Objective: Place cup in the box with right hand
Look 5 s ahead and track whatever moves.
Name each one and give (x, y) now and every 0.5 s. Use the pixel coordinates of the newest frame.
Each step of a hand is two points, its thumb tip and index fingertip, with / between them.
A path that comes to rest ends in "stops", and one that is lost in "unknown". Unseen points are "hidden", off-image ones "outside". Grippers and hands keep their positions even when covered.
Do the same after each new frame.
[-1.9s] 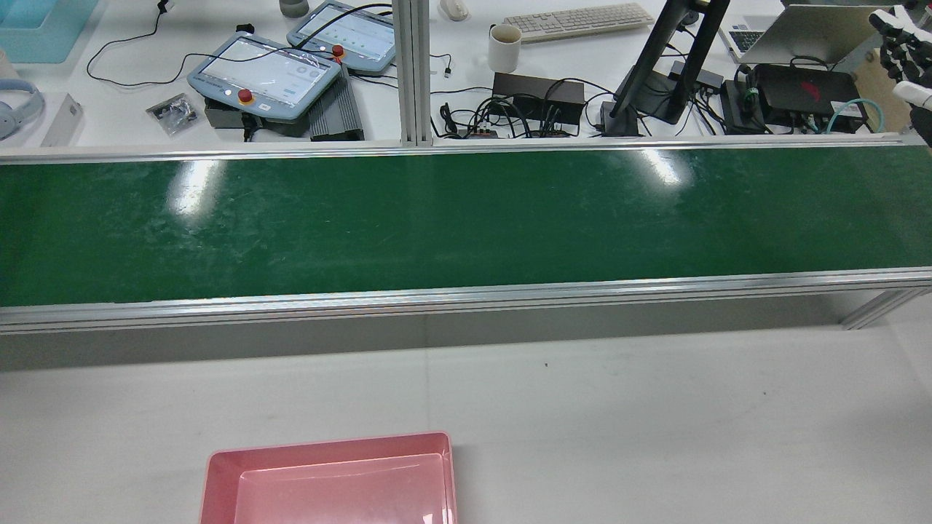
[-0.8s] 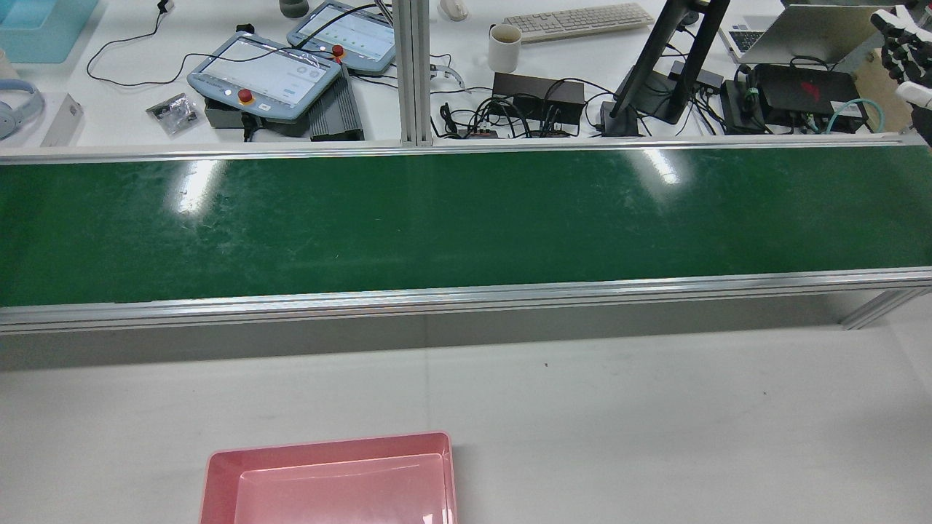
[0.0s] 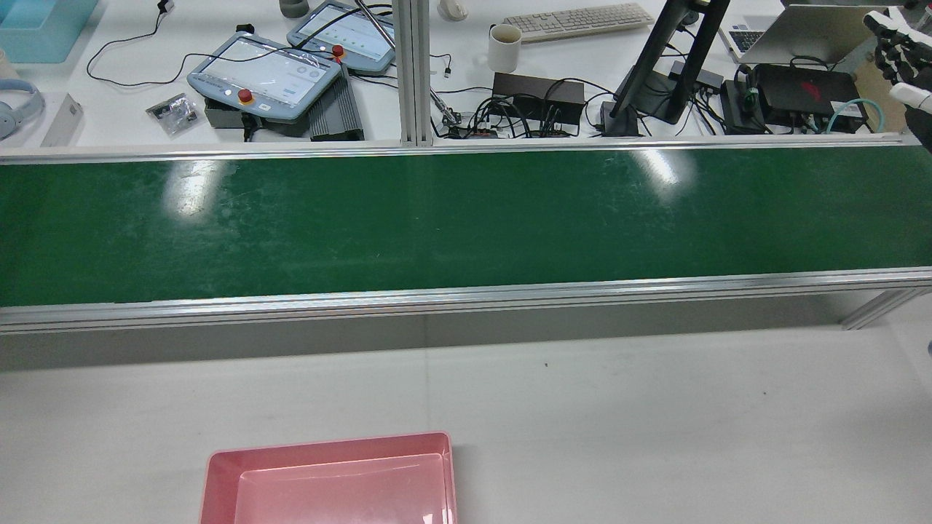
light blue plastic cup: hidden hidden hidden (4, 204) (15, 198) (28, 192) (57, 190) (89, 189) (119, 188) (144, 187) (175, 186)
right robot hand: (890, 92)/(865, 17) (881, 87)/(854, 13) (874, 86)/(847, 12) (867, 86)/(839, 13) (855, 82)/(828, 9) (842, 80)/(816, 7) (812, 92)/(787, 22) (798, 99)/(772, 29) (800, 99)/(774, 28) (805, 99)/(777, 27) (811, 104)/(782, 32)
human hand on the right: outside outside outside outside outside (590, 9)/(609, 20) (590, 8)/(609, 20) (589, 7)/(608, 20) (587, 7)/(608, 19) (579, 8)/(600, 20) (557, 10)/(577, 20)

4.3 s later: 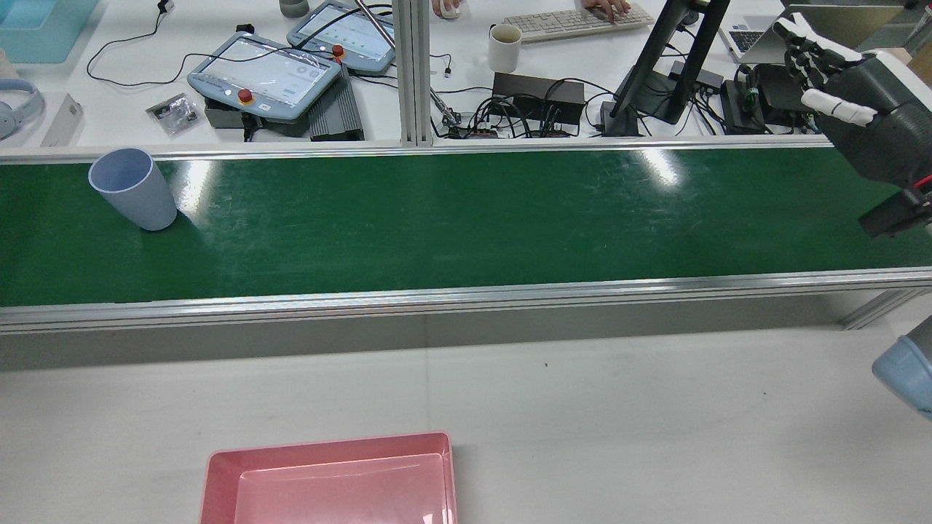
light blue plastic cup: (133, 188) (164, 187) (195, 185) (222, 184) (254, 183) (280, 183) (307, 182) (340, 181) (378, 180) (407, 179) (436, 178)
right robot hand: (802, 98)/(775, 25) (809, 102)/(780, 30) (815, 107)/(785, 35) (812, 111)/(783, 38) (802, 113)/(775, 42) (794, 112)/(768, 43) (787, 110)/(761, 43) (782, 108)/(755, 41) (777, 107)/(751, 38) (760, 112)/(739, 46) (744, 118)/(727, 55)
human hand on the right: (587, 7)/(609, 20) (565, 9)/(586, 20) (543, 11)/(563, 20) (536, 12)/(555, 20) (557, 11)/(578, 20) (574, 9)/(593, 18) (571, 8)/(584, 17) (558, 7)/(570, 17) (536, 6)/(552, 17) (537, 5)/(551, 13) (538, 3)/(549, 8)

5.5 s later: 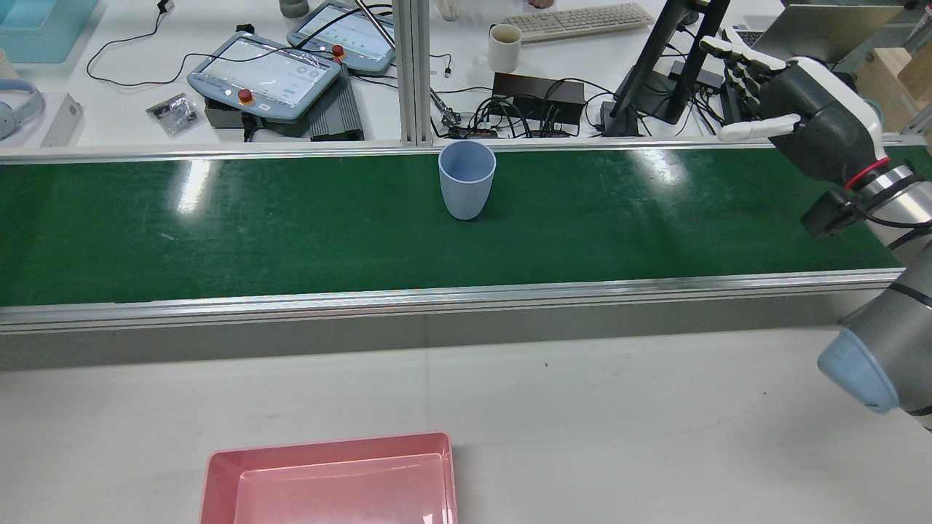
light blue plastic cup: (466, 178) (487, 176) (510, 176) (540, 175) (574, 175) (597, 174) (618, 173) (640, 173) (663, 174) (685, 175) (693, 172)
right robot hand: (719, 134)/(699, 44) (698, 159)/(673, 52) (691, 171)/(667, 68) (679, 182)/(661, 89) (660, 197)/(649, 111) (656, 203)/(647, 119) (657, 205)/(648, 123) (656, 202)/(650, 125) (658, 197)/(650, 133) (661, 191)/(651, 140) (661, 184)/(650, 150)

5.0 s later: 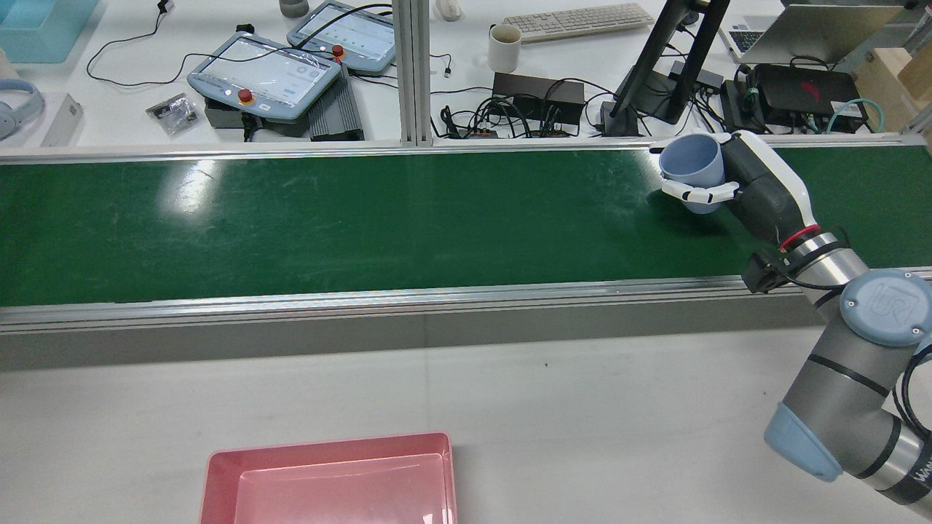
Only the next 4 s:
light blue plastic cup: (693, 172) (694, 164) (601, 220) (503, 378) (470, 483) (442, 510) (418, 519) (384, 521) (330, 522)
right robot hand: (661, 183)/(650, 150) (662, 176)/(651, 142) (573, 257)/(535, 198) (499, 438)/(419, 361) (502, 523)/(389, 471) (481, 523)/(362, 500) (449, 523)/(330, 500) (446, 516)/(339, 464) (464, 500)/(380, 395)

